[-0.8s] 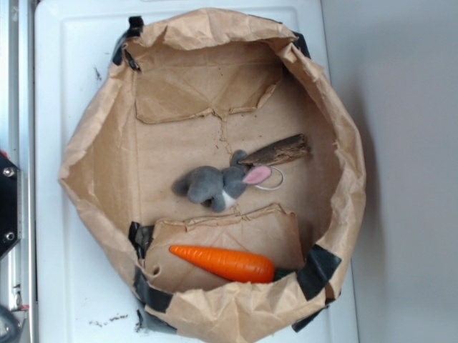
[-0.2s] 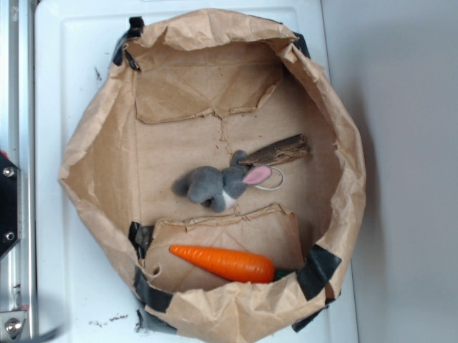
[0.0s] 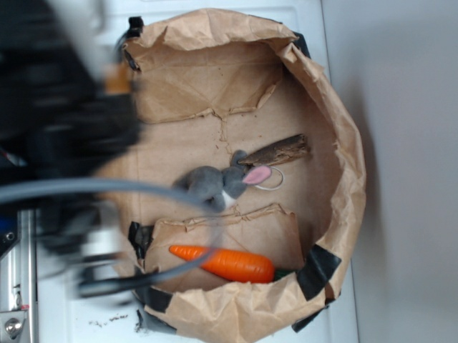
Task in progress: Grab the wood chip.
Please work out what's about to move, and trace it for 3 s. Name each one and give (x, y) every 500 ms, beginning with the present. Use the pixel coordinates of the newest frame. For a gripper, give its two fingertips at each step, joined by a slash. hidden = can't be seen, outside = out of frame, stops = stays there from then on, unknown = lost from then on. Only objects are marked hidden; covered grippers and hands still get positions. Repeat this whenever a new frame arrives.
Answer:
gray plush bunny: (219, 184) (219, 184) hidden hidden hidden hidden (205, 186)
black robot gripper: (89, 114)/(86, 197) (171, 109)/(168, 186) (220, 119)/(219, 188) (242, 121)/(244, 183) (247, 117)/(252, 171) (251, 113)/(260, 160) (254, 111)/(265, 154)

